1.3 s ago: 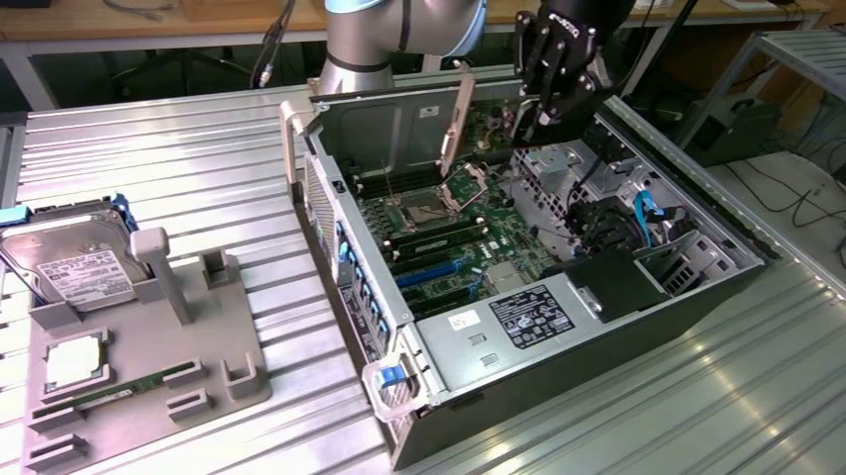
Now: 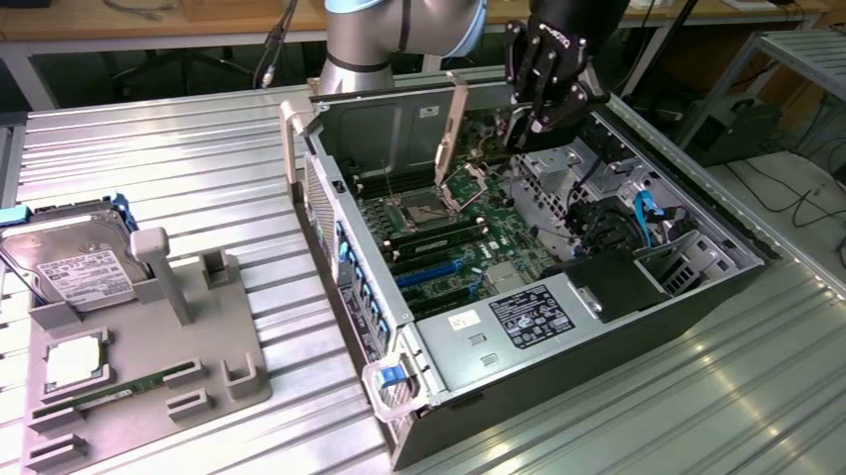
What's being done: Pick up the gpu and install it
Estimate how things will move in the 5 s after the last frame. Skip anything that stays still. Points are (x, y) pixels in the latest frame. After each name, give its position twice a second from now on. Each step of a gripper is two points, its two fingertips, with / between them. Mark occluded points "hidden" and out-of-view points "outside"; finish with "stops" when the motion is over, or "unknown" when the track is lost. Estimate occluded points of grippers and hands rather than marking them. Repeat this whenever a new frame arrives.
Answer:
graphics card with metal bracket: (510, 124) (506, 128) (501, 133) (497, 137) (491, 141) (486, 144) (480, 147) (477, 151) (474, 157) (471, 165) (467, 169)
gripper: (516, 131)/(525, 142) (513, 134)/(522, 146) (510, 141)/(519, 152) (503, 147)/(511, 158) (497, 149)/(506, 160) (492, 151)/(500, 162) (487, 152)/(495, 164) (484, 157)/(492, 169) (481, 163)/(489, 175) (479, 169)/(487, 181) (476, 175)/(484, 186)

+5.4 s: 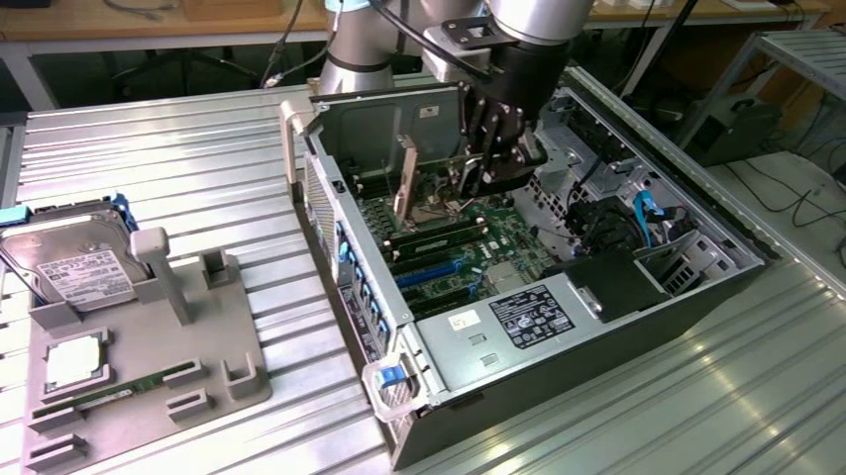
graphics card with metal bracket: (464, 173) (461, 178) (459, 182) (459, 183) (459, 187) (456, 192) (452, 197) (450, 202) (448, 206) (445, 211) (441, 216)
gripper: (472, 178)/(479, 189) (467, 182)/(474, 193) (466, 184)/(473, 195) (467, 187)/(474, 199) (468, 191)/(476, 202) (468, 193)/(476, 205) (463, 198)/(470, 210) (459, 203)/(467, 215) (457, 209)/(464, 221) (453, 213)/(460, 225) (451, 218)/(458, 230)

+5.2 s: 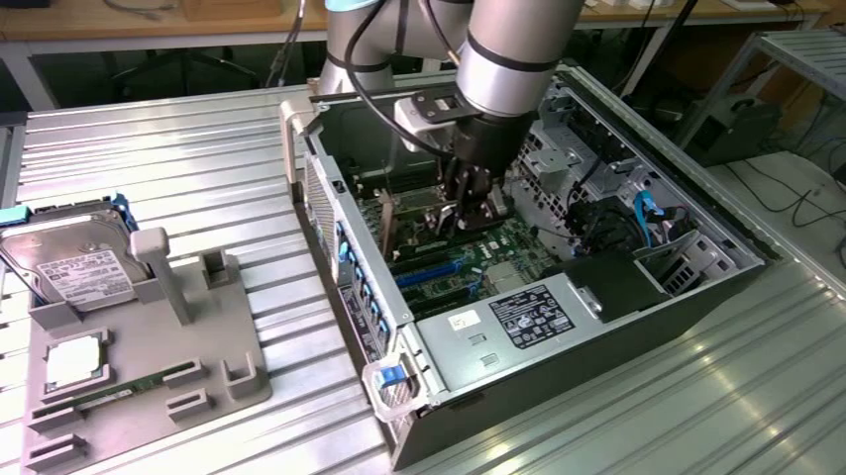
graphics card with metal bracket: (440, 218) (436, 222) (433, 225) (432, 227) (431, 229) (432, 231) (432, 233) (431, 236) (429, 238) stops
gripper: (450, 220)/(457, 232) (444, 225)/(451, 237) (443, 229)/(450, 241) (443, 232)/(449, 244) (442, 235)/(449, 247) (443, 238)/(449, 249) (443, 240)/(449, 252) (441, 243)/(447, 255) stops

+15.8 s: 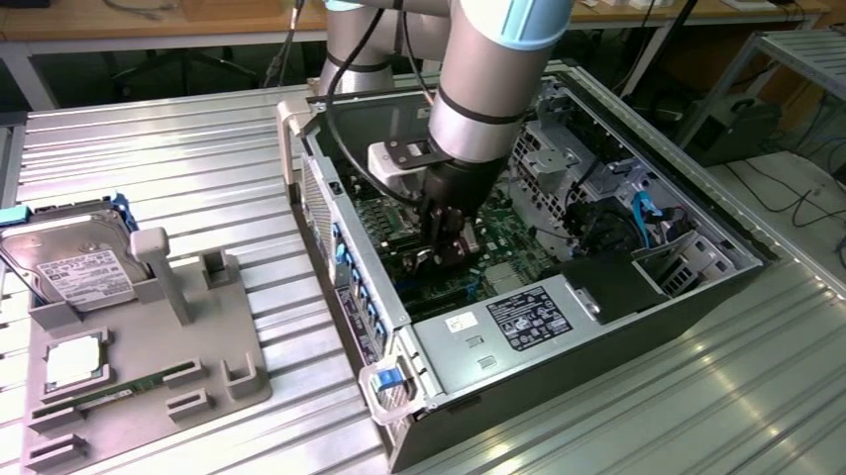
gripper: (426, 248)/(434, 265) (428, 241)/(437, 258) (428, 240)/(437, 257) (430, 243)/(435, 253) (432, 248)/(433, 248) stops

